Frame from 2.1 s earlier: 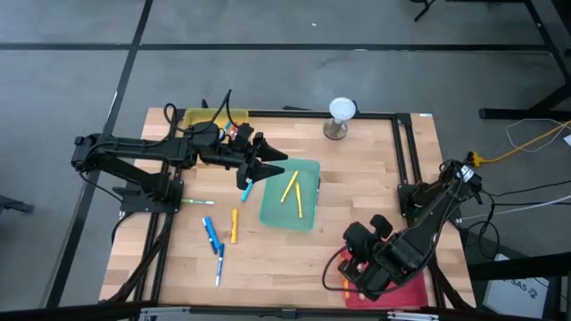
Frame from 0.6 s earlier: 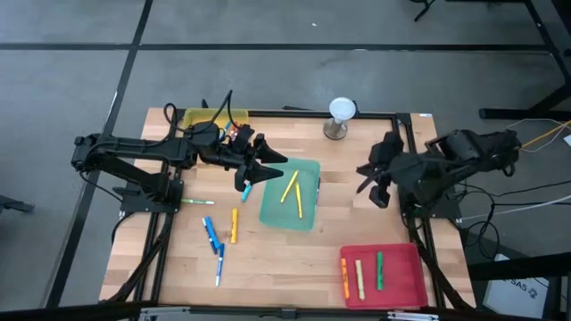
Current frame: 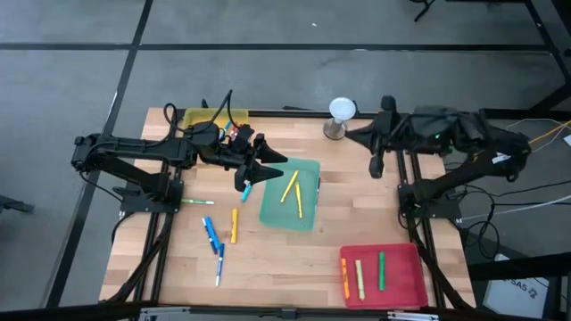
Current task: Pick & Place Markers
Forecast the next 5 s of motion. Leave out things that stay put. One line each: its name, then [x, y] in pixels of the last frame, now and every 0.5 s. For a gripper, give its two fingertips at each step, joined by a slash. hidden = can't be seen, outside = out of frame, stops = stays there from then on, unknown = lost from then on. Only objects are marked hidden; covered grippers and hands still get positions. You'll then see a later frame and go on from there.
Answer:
robot's left gripper: [288, 160]/[284, 173] [288, 160]/[284, 173] [288, 160]/[284, 172] [288, 155]/[285, 168] [286, 147]/[288, 158] stops
robot's right gripper: [344, 135]/[344, 135] [344, 119]/[344, 119] [331, 130]/[331, 130] [332, 157]/[332, 157] [332, 179]/[332, 179] [334, 187]/[334, 187] [325, 187]/[325, 187] [320, 187]/[320, 187] stops

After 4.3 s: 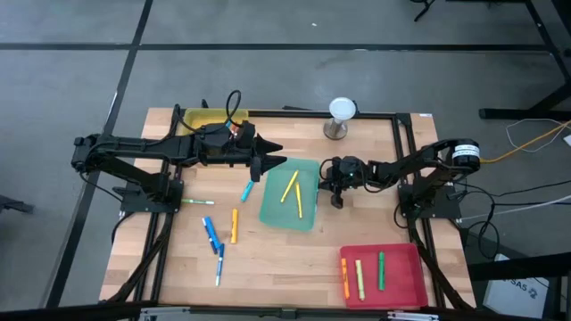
white marker with brown cap: [318, 194] [318, 194] [318, 194] [318, 194] [317, 194] [317, 194] [317, 194] [315, 204] [314, 213] [313, 218] [311, 218]
robot's right gripper: [318, 186]/[318, 186] [318, 186]/[318, 186] [318, 186]/[318, 186] [317, 186]/[317, 186] [316, 185]/[316, 185] [319, 174]/[319, 174] [320, 172]/[320, 172] [313, 181]/[313, 181] [315, 198]/[315, 198] [315, 207]/[315, 207] [327, 215]/[327, 215]

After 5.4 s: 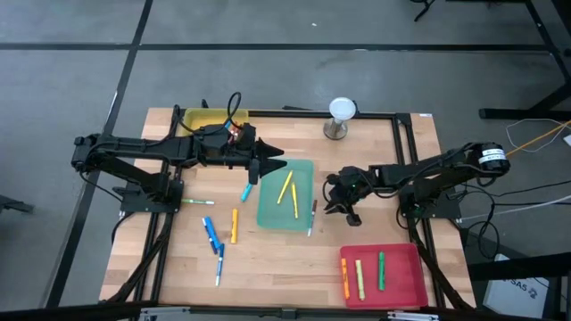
thin yellow marker: [285, 187] [285, 187] [285, 187] [285, 187] [285, 187] [285, 187] [291, 188] [298, 189] stops
robot's right gripper: [326, 213]/[325, 211] [329, 214]/[323, 203] [321, 212]/[314, 203] [323, 212]/[315, 203] [323, 209]/[315, 201] [323, 211]/[315, 203] [327, 209]/[321, 204] stops

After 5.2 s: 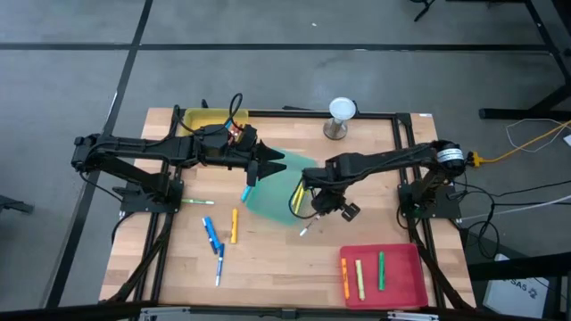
white marker with brown cap: [314, 222] [319, 211] [315, 181] [298, 157] [284, 150] [277, 141] [277, 136] [277, 139] [278, 141] [278, 142] [278, 135]
robot's left gripper: [285, 157]/[287, 167] [286, 154]/[287, 166] [288, 144]/[287, 160] [287, 139]/[287, 156] [285, 131]/[285, 148] [285, 130]/[284, 148] [284, 132]/[284, 145] [284, 135]/[284, 141] [284, 137]/[284, 139] [285, 138]/[285, 140] [285, 131]/[286, 133]
robot's right gripper: [328, 209]/[327, 208] [338, 207]/[337, 205] [327, 183]/[327, 181] [311, 166]/[312, 164] [292, 164]/[293, 162] [284, 155]/[285, 153] [284, 151]/[285, 149] [283, 153]/[284, 152] [283, 155]/[284, 152] [282, 158]/[286, 147] [303, 150]/[307, 134]

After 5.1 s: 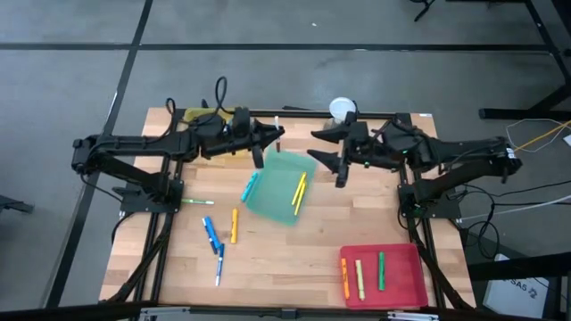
white marker with brown cap: [277, 134] [256, 122] [240, 114] [229, 116] [220, 124] [217, 131] [222, 137] [224, 137] hidden [224, 137] [224, 137]
white marker with light blue cap: hidden hidden [223, 134] [223, 134] [223, 134] [221, 133] [214, 129] stops
robot's left gripper: [284, 128]/[284, 130] [261, 117]/[263, 118] [242, 107]/[243, 107] [232, 115]/[234, 115] [222, 124]/[223, 125] [219, 126]/[222, 127] [223, 126]/[228, 127] [236, 136]/[241, 138] [245, 166]/[249, 168] [245, 188]/[248, 190] [242, 202]/[245, 203]

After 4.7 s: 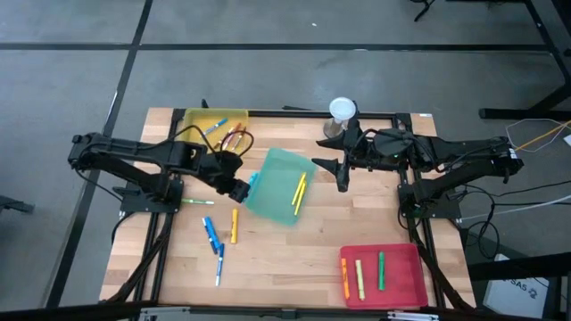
robot's left gripper: [244, 194]/[247, 196] [240, 210]/[243, 211] [245, 216]/[247, 218] [246, 223]/[253, 226] [245, 225]/[254, 228] [244, 229]/[253, 231] [235, 248]/[245, 249] [234, 240]/[245, 241] [229, 238]/[240, 238] [225, 228]/[236, 229] [229, 227]/[241, 228]
robot's right gripper: [312, 158]/[317, 142] [312, 158]/[316, 142] [312, 158]/[316, 142] [323, 181]/[323, 165] [350, 184]/[347, 167] [356, 180]/[354, 164] [356, 181]/[355, 164] [356, 179]/[355, 162] [355, 175]/[355, 159] [355, 174]/[355, 158] [354, 171]/[355, 155]

